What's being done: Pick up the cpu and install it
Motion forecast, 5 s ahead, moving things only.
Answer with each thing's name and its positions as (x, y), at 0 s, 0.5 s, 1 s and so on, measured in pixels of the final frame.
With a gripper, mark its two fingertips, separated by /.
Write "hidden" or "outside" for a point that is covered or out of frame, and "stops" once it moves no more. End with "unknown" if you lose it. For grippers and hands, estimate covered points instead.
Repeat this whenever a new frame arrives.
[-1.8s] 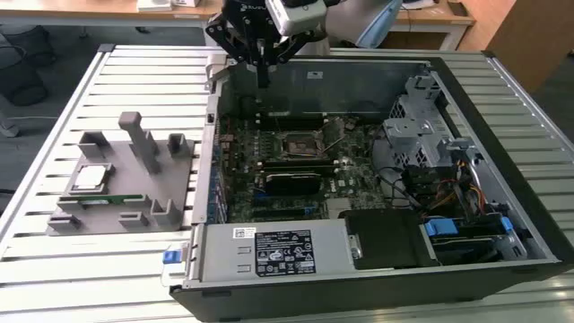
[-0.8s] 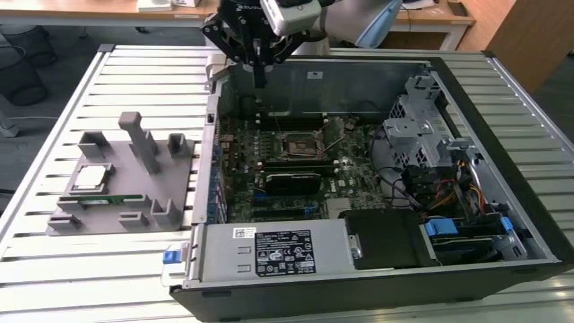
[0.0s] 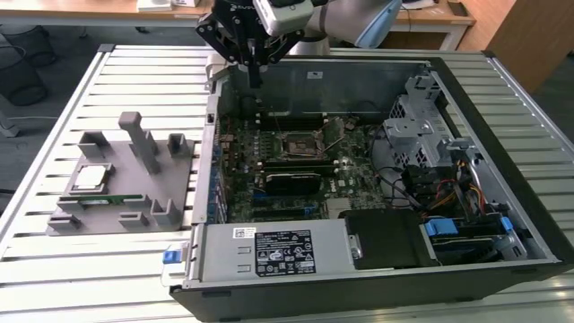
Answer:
gripper: (256, 88)/(256, 88) (254, 88)/(254, 88) (247, 88)/(246, 88) (246, 88)/(245, 88) (245, 88)/(245, 88) (244, 88)/(243, 88) stops

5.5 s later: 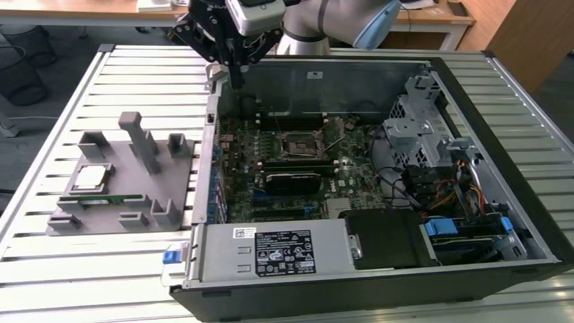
gripper: (239, 88)/(239, 88) (238, 88)/(238, 88) (237, 88)/(237, 88) (236, 88)/(236, 88) (235, 88)/(235, 88) (234, 88)/(234, 88) (233, 88)/(233, 88) (232, 88)/(232, 88) (231, 88)/(231, 88) stops

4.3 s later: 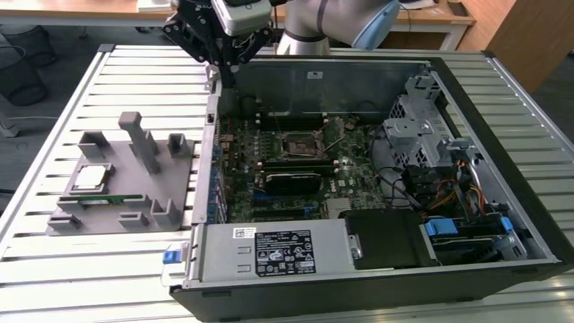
gripper: (230, 88)/(230, 88) (228, 88)/(228, 88) (227, 88)/(226, 88) (225, 88)/(225, 88) (223, 88)/(223, 88) (222, 88)/(222, 88) (221, 88)/(220, 88) (219, 88)/(219, 88) stops

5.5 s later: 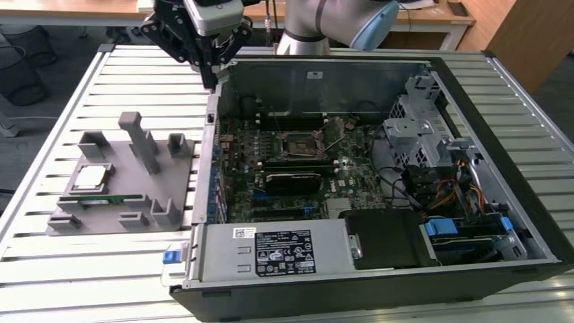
gripper: (213, 89)/(213, 88) (212, 89)/(211, 89) (210, 89)/(210, 89) (209, 89)/(208, 89) (207, 89)/(206, 89) (205, 89)/(205, 89) (203, 89)/(202, 89) (200, 89)/(200, 89) (198, 89)/(198, 89) (195, 89)/(195, 89) (193, 89)/(192, 89)

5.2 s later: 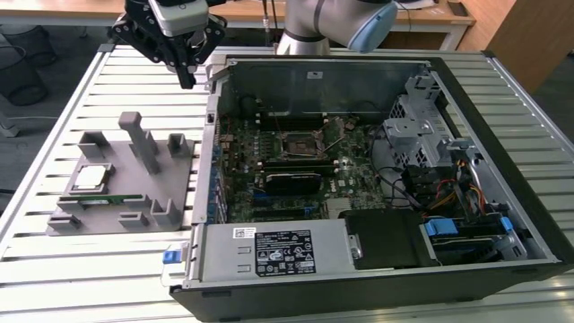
gripper: (192, 89)/(191, 89) (189, 89)/(189, 89) (187, 89)/(186, 89) (184, 89)/(184, 89) (181, 89)/(181, 89) (179, 89)/(178, 89) (176, 89)/(175, 89) (173, 89)/(173, 89) (171, 89)/(170, 89) (168, 89)/(168, 89) (166, 89)/(166, 89)

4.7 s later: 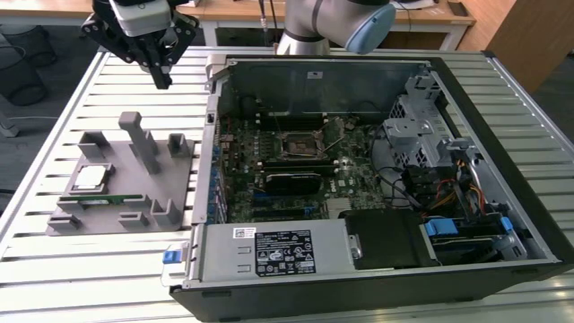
gripper: (168, 89)/(167, 89) (165, 89)/(165, 89) (163, 89)/(163, 89) (161, 89)/(160, 89) (159, 89)/(158, 89) (156, 89)/(156, 89) (154, 89)/(154, 89) (152, 89)/(151, 89) (149, 89)/(149, 89) (147, 89)/(147, 89) (145, 89)/(144, 89)

